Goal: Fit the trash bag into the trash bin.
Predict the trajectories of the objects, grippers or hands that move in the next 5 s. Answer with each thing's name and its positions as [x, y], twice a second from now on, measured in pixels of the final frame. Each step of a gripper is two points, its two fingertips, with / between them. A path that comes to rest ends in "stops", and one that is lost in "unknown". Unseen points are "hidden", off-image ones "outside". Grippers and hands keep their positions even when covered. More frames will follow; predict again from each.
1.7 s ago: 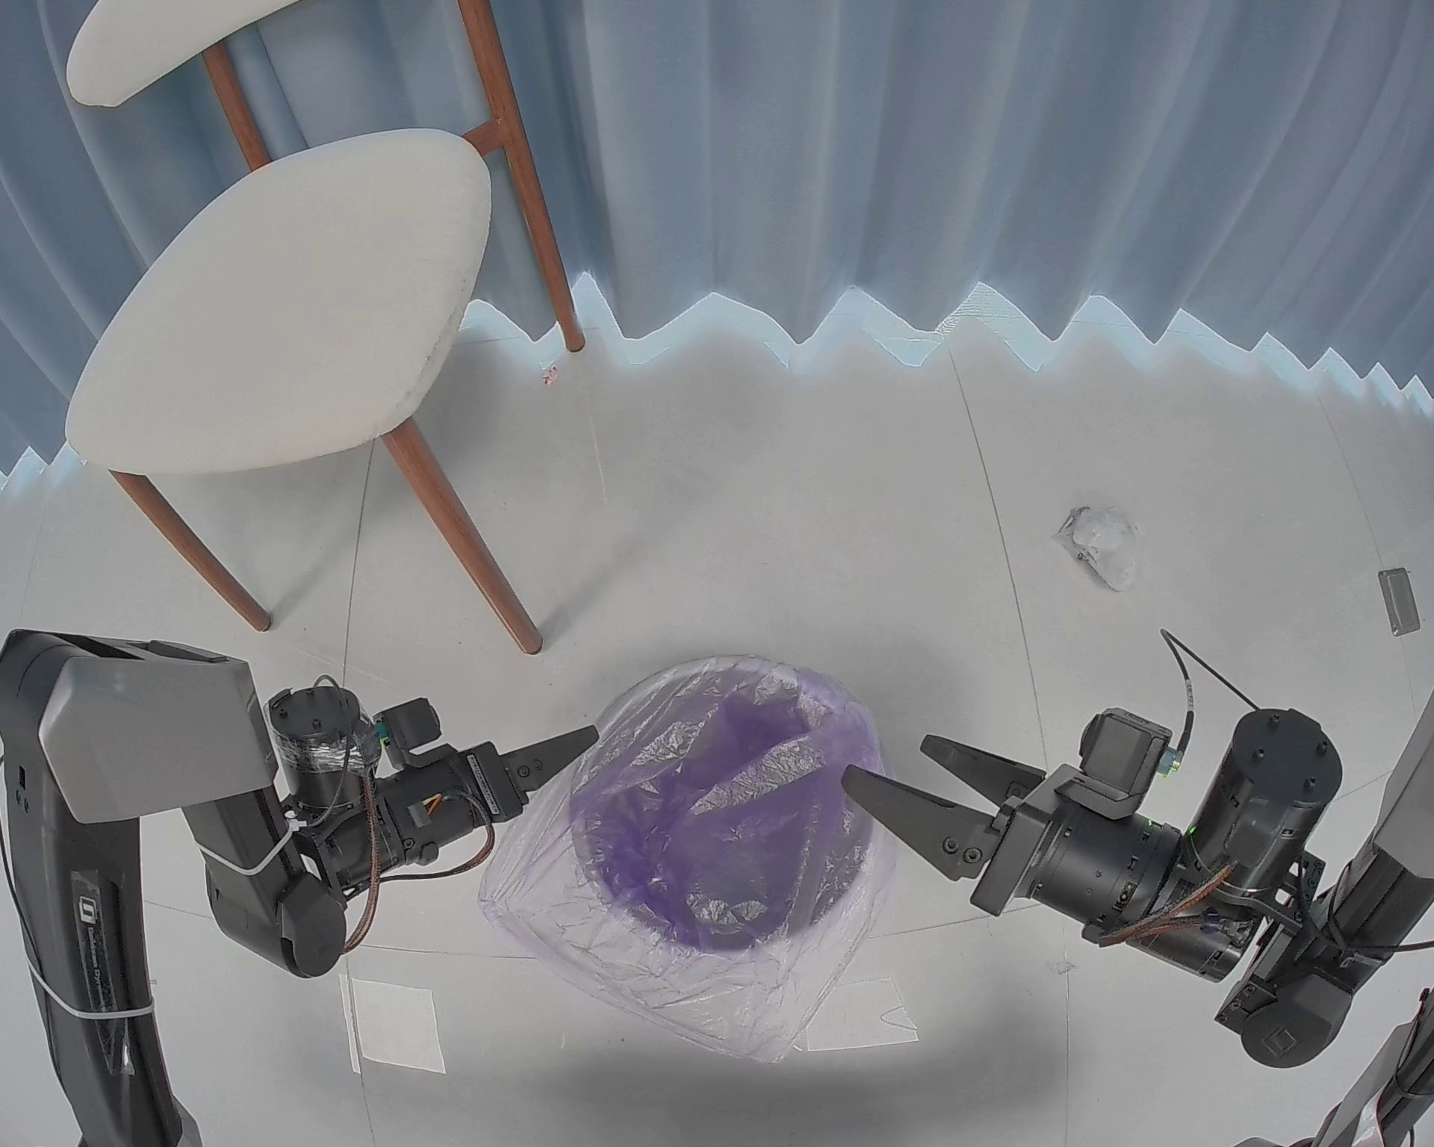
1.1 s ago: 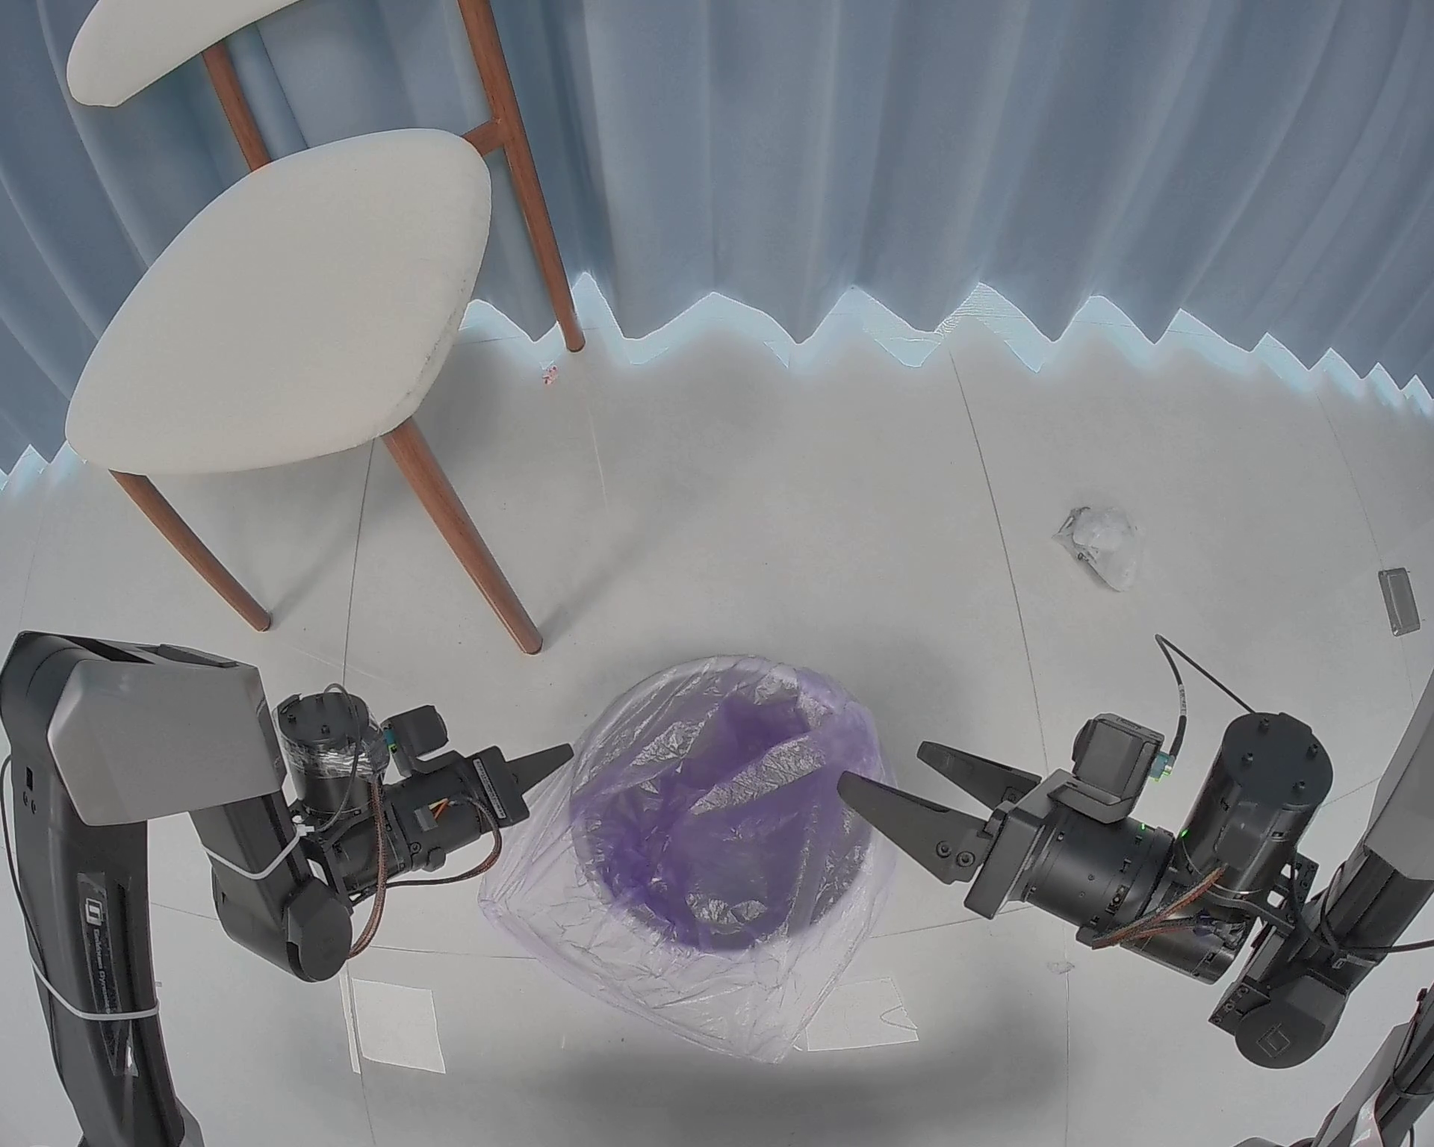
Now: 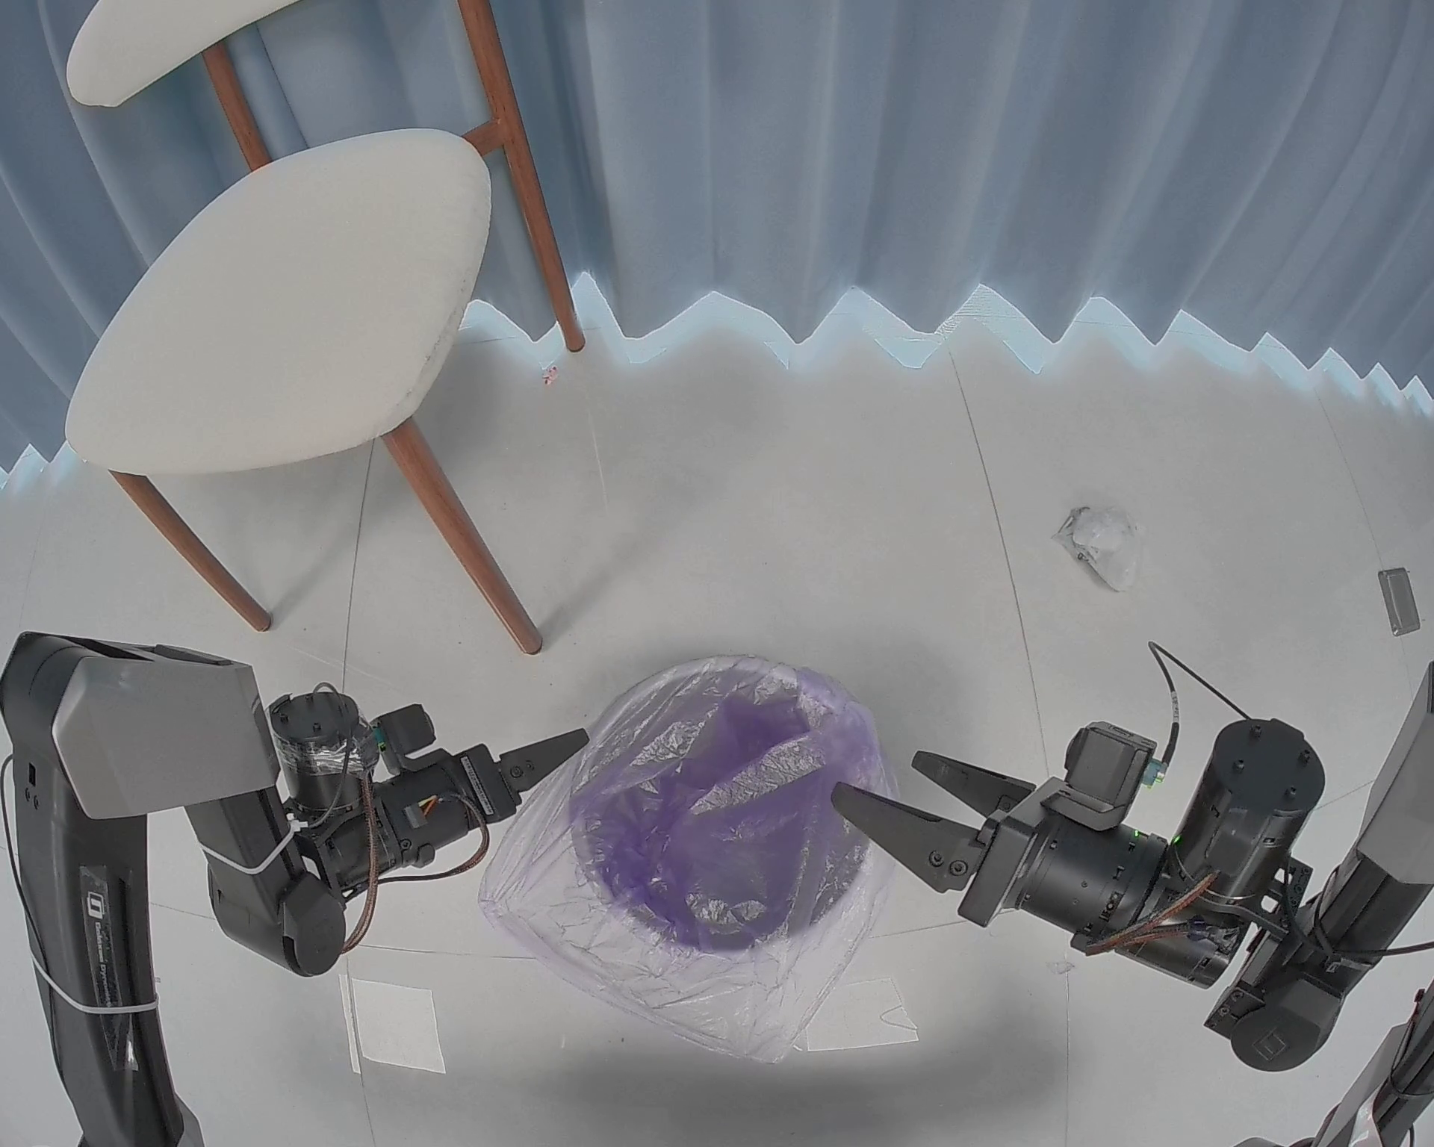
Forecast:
robot's left gripper: [522, 761]/[580, 740] [540, 770]/[570, 760] [555, 763]/[558, 762] [531, 756]/[534, 756] [510, 771]/[571, 765] [529, 785]/[560, 782] [547, 783]/[553, 782] [548, 763]/[553, 763] [547, 751]/[551, 751] [516, 770]/[571, 774] [526, 802]/[590, 806]
robot's right gripper: [845, 799]/[922, 770] [842, 802]/[920, 773] [841, 806]/[919, 776] [841, 807]/[919, 776] [836, 817]/[915, 784] [830, 825]/[911, 791] stops

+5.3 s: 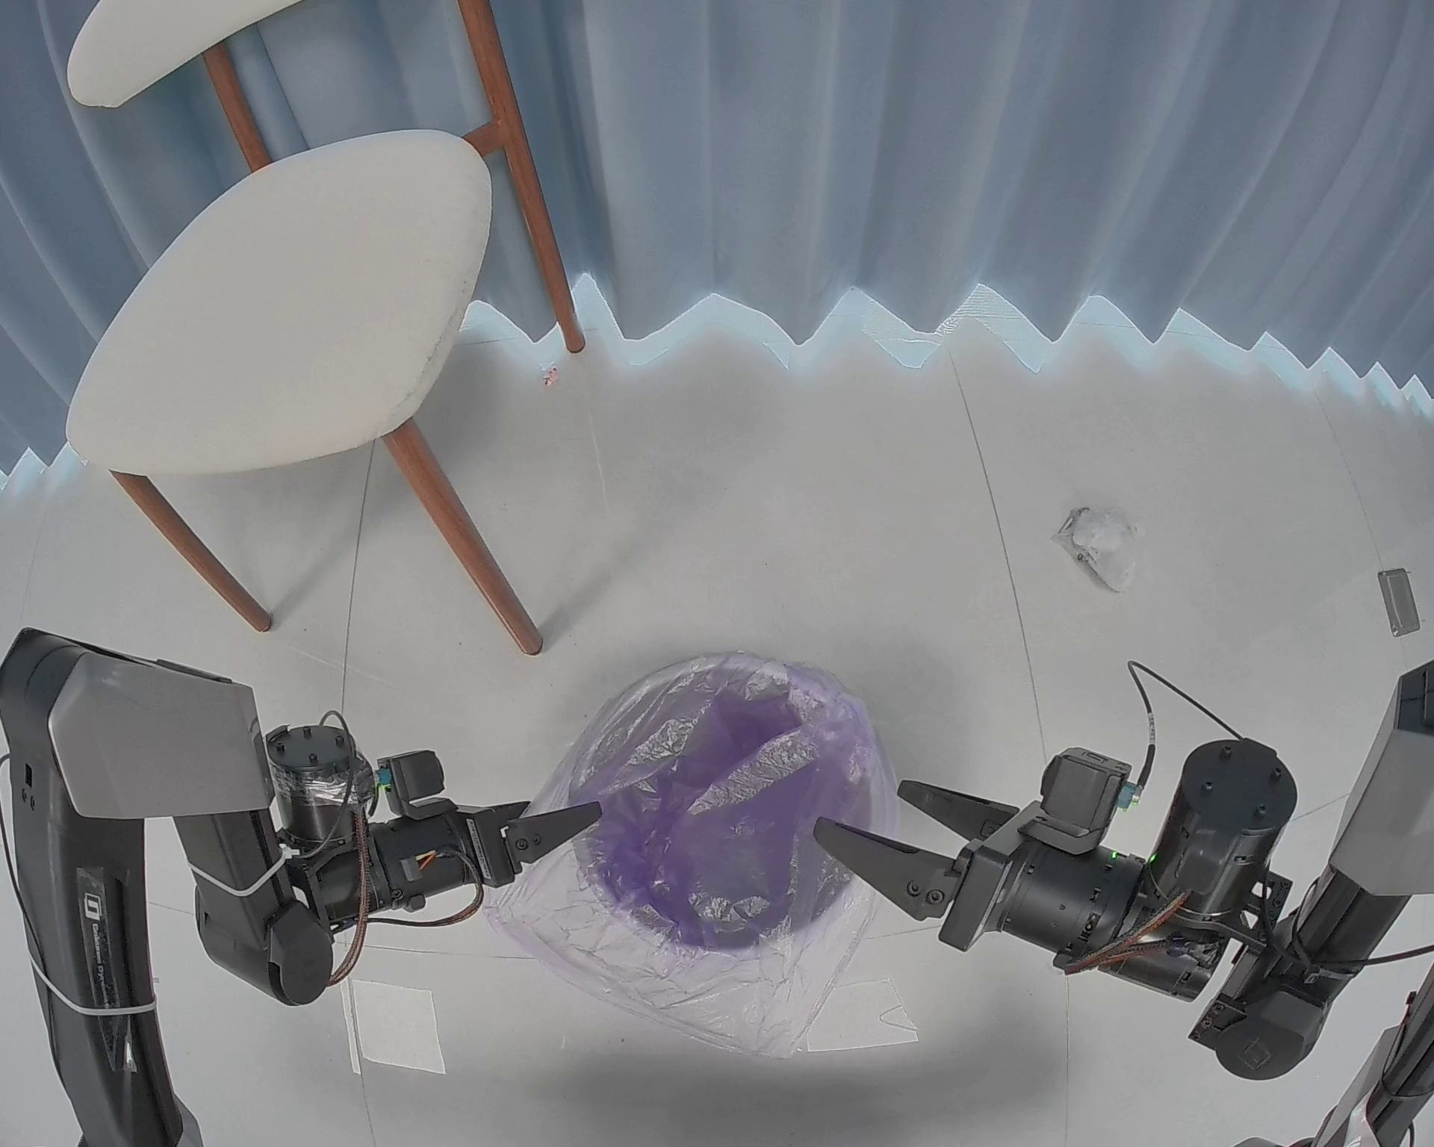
purple plastic trash bag: [699, 845] [699, 845] [699, 844] [695, 839] [686, 821] [688, 816] [693, 819] stops
robot's left gripper: [529, 810]/[593, 814] [508, 819]/[554, 823] [521, 829]/[544, 831] [532, 809]/[534, 809] [510, 742]/[512, 741] [508, 710]/[510, 708] [527, 755]/[529, 753] [544, 776]/[546, 774] [526, 781]/[577, 739] [498, 725]/[559, 698] [469, 690]/[535, 671]

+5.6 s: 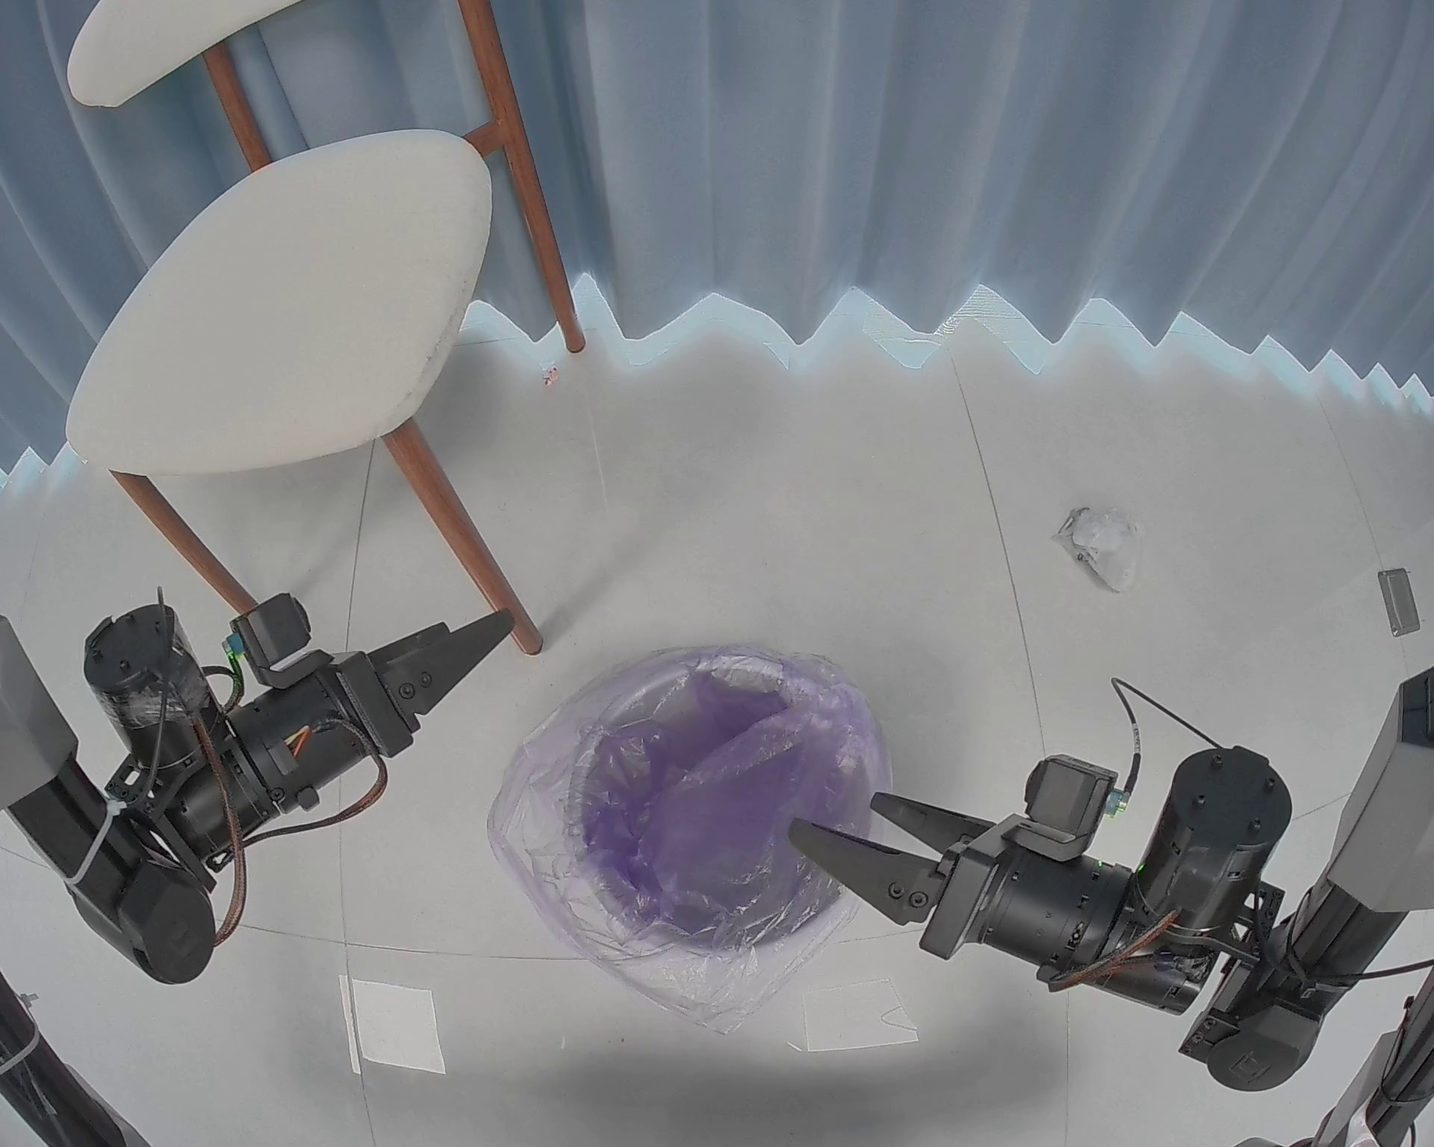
purple plastic trash bag: [697, 824] [697, 820] [695, 764] [695, 723] [695, 714] [695, 710] [695, 710] [695, 710] [695, 710] [692, 722] [691, 755]
round trash bin: [724, 806] [724, 801] [724, 742] [724, 700] [724, 690] [724, 686] [724, 686] [724, 686] [724, 686] [721, 697] [719, 730]
crumpled white trash: [1098, 547] [1098, 544] [1091, 513] [1085, 489] stops
robot's left gripper: [444, 631]/[504, 621] [437, 595]/[494, 592] [435, 591]/[491, 591] [427, 581]/[489, 594] [438, 588]/[501, 604] [446, 598]/[517, 627] [454, 609]/[526, 641] [474, 631]/[548, 666] [479, 632]/[555, 673] [479, 632]/[557, 676] [484, 638]/[562, 684]
robot's right gripper: [802, 835]/[881, 811] [763, 831]/[842, 811] [743, 800]/[833, 797] [832, 763]/[919, 769] [843, 723]/[923, 737] [830, 719]/[903, 740] [858, 697]/[922, 725] [888, 737]/[942, 765] [833, 734]/[888, 757] [850, 747]/[858, 751] [856, 740]/[867, 741]

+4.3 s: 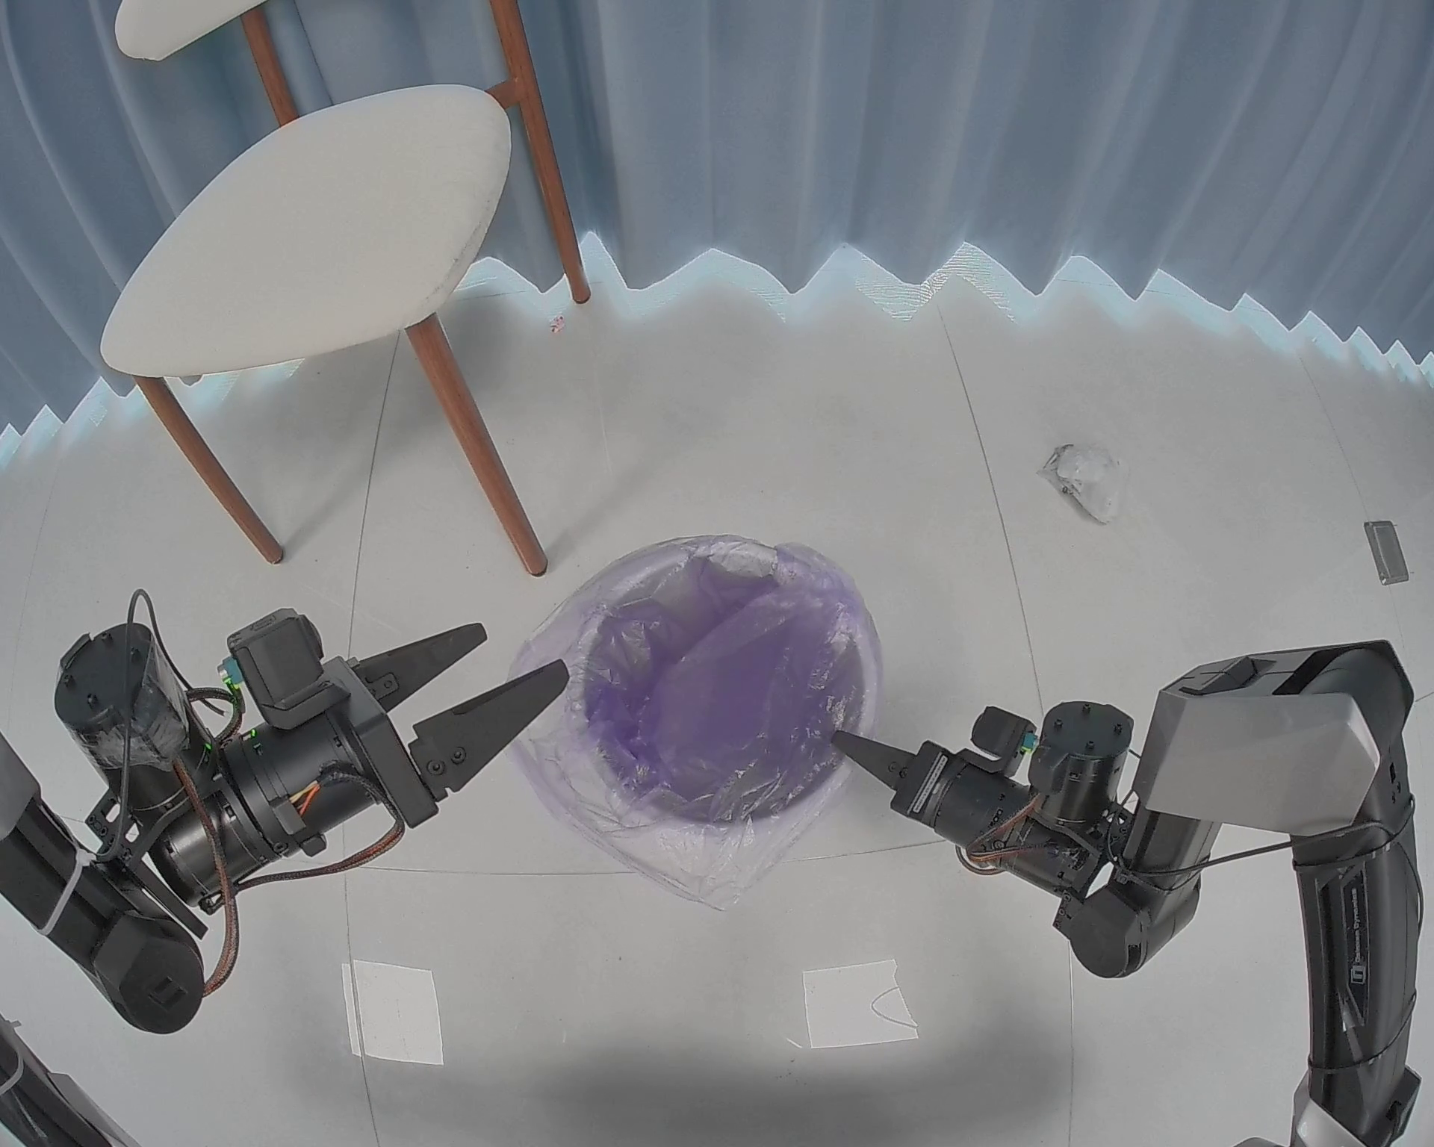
purple plastic trash bag: [695, 710] [688, 739] [697, 780] [702, 764] [707, 749] [711, 740] [713, 742] [713, 742] [715, 743] [726, 750] [733, 757]
round trash bin: [724, 686] [717, 715] [721, 753] [720, 746] stops
robot's left gripper: [480, 633]/[556, 674] [482, 637]/[560, 682] [485, 640]/[563, 686] [490, 643]/[568, 691] [492, 645]/[571, 694] [495, 647]/[574, 697] [499, 652]/[579, 703] [500, 653]/[580, 705] [507, 659]/[588, 713] [515, 664]/[595, 720] [517, 671]/[598, 727]
robot's right gripper: [841, 743]/[867, 756] [852, 746]/[861, 749] [855, 727]/[867, 724] [814, 695]/[886, 695] [814, 638]/[894, 631] [860, 678]/[938, 673] [923, 698]/[989, 710] [885, 700]/[943, 715] [884, 684]/[901, 694] [932, 719]/[936, 720] [924, 778]/[928, 779]

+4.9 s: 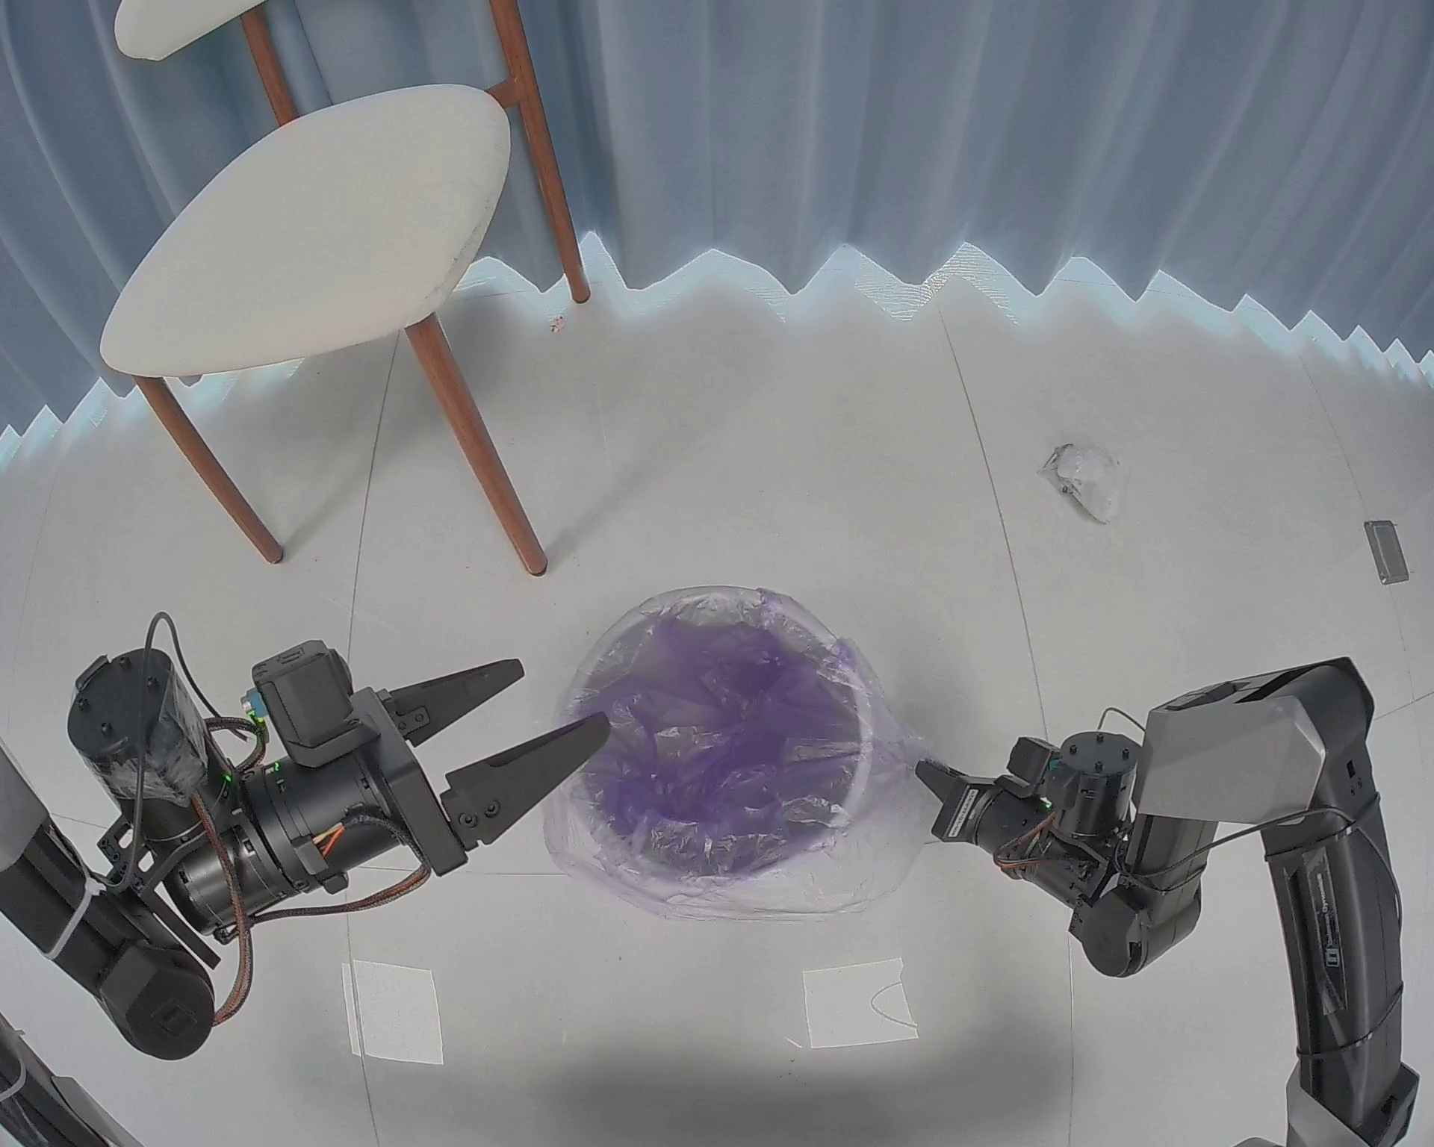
purple plastic trash bag: [733, 757] [733, 757] [733, 757] [733, 757] [733, 757] [733, 757] [733, 767] [733, 818] [731, 862] [686, 880] [636, 892]
round trash bin: [717, 735] [717, 735] [717, 735] [717, 735] [717, 735] [717, 735] [717, 746] [717, 800] [716, 846] [665, 865] [609, 876]
crumpled white trash: [1082, 482] [1082, 482] [1082, 482] [1082, 482] [1082, 482] [1082, 482] [1084, 487] [1091, 514] [1096, 538] [1074, 547] [1042, 551]
robot's left gripper: [517, 669]/[598, 726] [521, 684]/[602, 740] [540, 709]/[620, 763] [557, 760]/[636, 799] [546, 740]/[622, 768] [499, 552]/[573, 536] [477, 543]/[554, 514] [433, 478]/[506, 436] [444, 471]/[518, 431] [447, 452]/[521, 410] [439, 388]/[503, 335]
robot's right gripper: [924, 773]/[927, 773] [923, 783]/[927, 784] [890, 758]/[950, 777] [919, 712]/[972, 751] [979, 638]/[1026, 693] [1028, 593]/[1086, 632] [1061, 583]/[1131, 602] [1075, 579]/[1145, 597] [1089, 589]/[1157, 608] [1095, 577]/[1161, 596] [1071, 591]/[1137, 607]

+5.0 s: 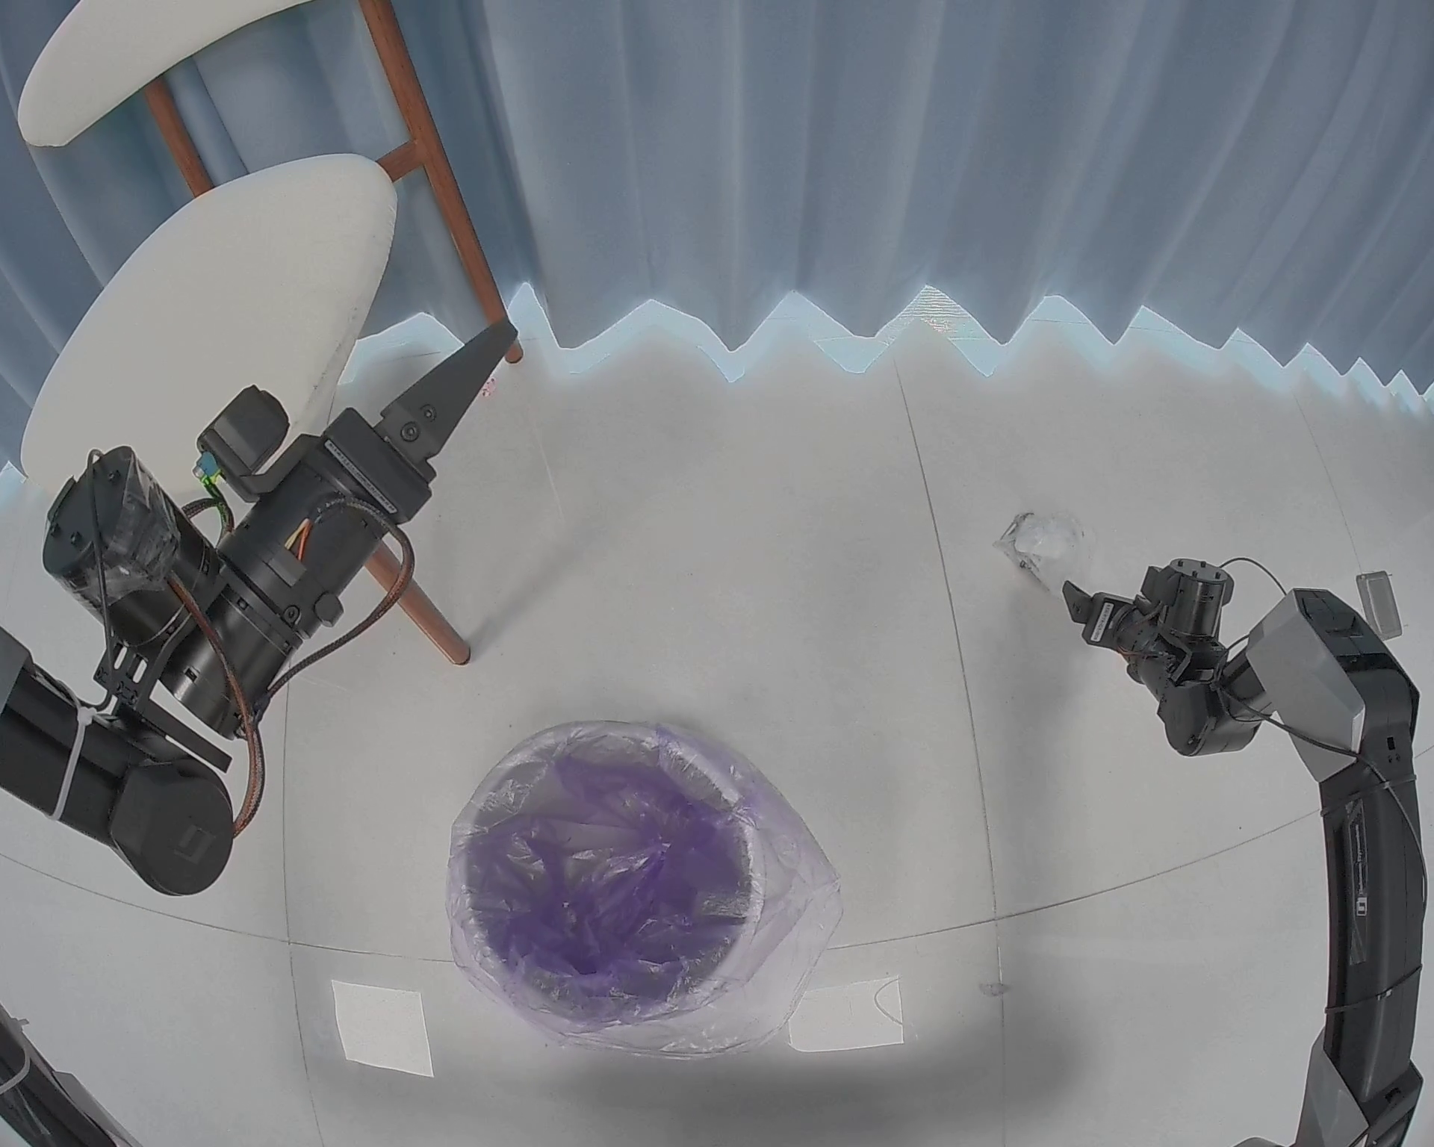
purple plastic trash bag: [636, 892] [636, 968] [636, 986] [636, 986] [636, 949] [636, 903] [634, 865] [683, 853] [764, 859] [782, 867] [777, 869]
round trash bin: [609, 876] [609, 957] [609, 974] [609, 974] [609, 937] [609, 890] [607, 850] [664, 837] [757, 845] [777, 854] [778, 856]
crumpled white trash: [1042, 551] [1051, 598] [1053, 609] [1057, 613] [1031, 655] [997, 707] [929, 860] [827, 909] [774, 859] [787, 848] [759, 858]
robot's left gripper: [439, 388]/[503, 335] [464, 395]/[532, 345] [481, 410]/[552, 363] [483, 412]/[553, 366] [484, 404]/[554, 355] [497, 402]/[568, 354] [504, 472]/[565, 429] [480, 426]/[529, 369] [479, 394]/[516, 333] [482, 395]/[515, 334] [490, 415]/[536, 385]
robot's right gripper: [1071, 591]/[1137, 607] [1064, 588]/[1130, 603] [1056, 601]/[1120, 614] [1079, 616]/[1089, 619] [1096, 612]/[1104, 614] [1055, 634]/[1063, 637] [933, 868]/[938, 866] [857, 881]/[866, 879] [779, 838]/[790, 837] [815, 820]/[826, 819] [778, 843]/[861, 833]

